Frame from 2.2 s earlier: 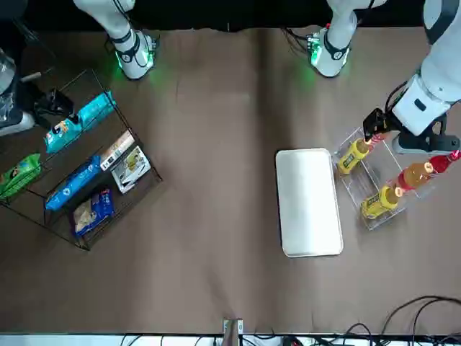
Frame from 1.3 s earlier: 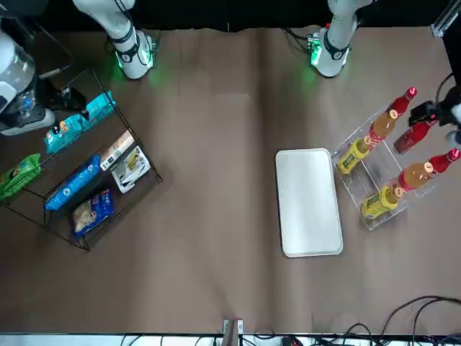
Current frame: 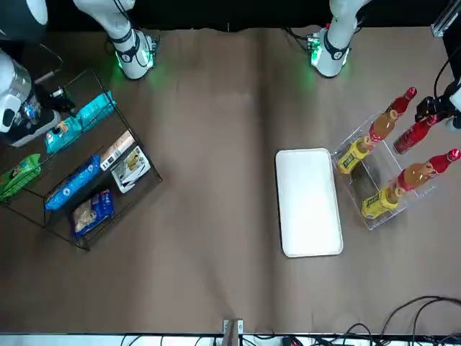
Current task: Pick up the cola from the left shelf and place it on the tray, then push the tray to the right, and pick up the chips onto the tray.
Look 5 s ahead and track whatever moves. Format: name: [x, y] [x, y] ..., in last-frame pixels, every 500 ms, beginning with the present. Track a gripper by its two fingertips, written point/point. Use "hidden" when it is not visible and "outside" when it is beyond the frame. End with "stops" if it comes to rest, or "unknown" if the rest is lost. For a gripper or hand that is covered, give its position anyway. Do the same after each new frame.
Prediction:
red cola bottle: [414, 135] [414, 135] [413, 135] [425, 126] [428, 121] [383, 145] [342, 175] [314, 195] [311, 196] stops
teal chips bag: [63, 134] [63, 133] [62, 136] [53, 136] [47, 135] [61, 130] [82, 127] [105, 132] [122, 139] [139, 146] [146, 151]
left gripper: [78, 118]/[55, 130] [77, 121]/[62, 131] [72, 125]/[65, 129] [62, 123]/[55, 127] [56, 121]/[49, 124] [71, 117]/[64, 121] [92, 116]/[85, 120] [113, 123]/[106, 127] [132, 131]/[125, 136] [150, 138]/[144, 144] [157, 142]/[150, 148]
right gripper: [418, 109]/[417, 120] [419, 112]/[420, 123] [423, 116]/[424, 123] [435, 107]/[437, 113] [439, 103]/[442, 109] [385, 133]/[389, 139] [343, 163]/[346, 170] [316, 183]/[319, 190] [318, 188]/[321, 195] [324, 192]/[326, 200] [332, 192]/[334, 199]

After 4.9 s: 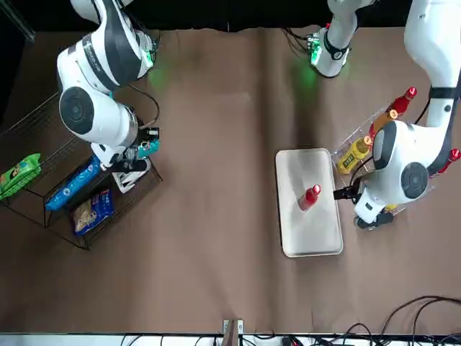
red cola bottle: [310, 197] [310, 197] [310, 197] [308, 198] [279, 193] [243, 182] [225, 177] stops
white rectangular tray: [309, 203] [309, 203] [309, 203] [308, 203] [279, 199] [245, 189] [228, 184] stops
teal chips bag: [143, 149] [152, 156] [164, 163] [165, 165] [169, 169] [183, 175] [205, 180] [210, 181] stops
left gripper: [154, 141]/[148, 146] [164, 147]/[158, 153] [177, 155]/[171, 161] [179, 157]/[173, 163] [182, 162]/[176, 168] [195, 170]/[190, 176] [213, 178]/[209, 185] [215, 179]/[212, 189] [211, 179]/[210, 196] [202, 188]/[204, 206] [174, 191]/[174, 201]
right gripper: [333, 192]/[335, 199] [329, 193]/[330, 200] [327, 193]/[328, 200] [326, 194]/[328, 200] [297, 189]/[298, 195] [264, 178]/[264, 184] [249, 173]/[249, 179] [279, 188]/[281, 196] [328, 178]/[332, 188] [354, 144]/[360, 154] [375, 126]/[380, 135]

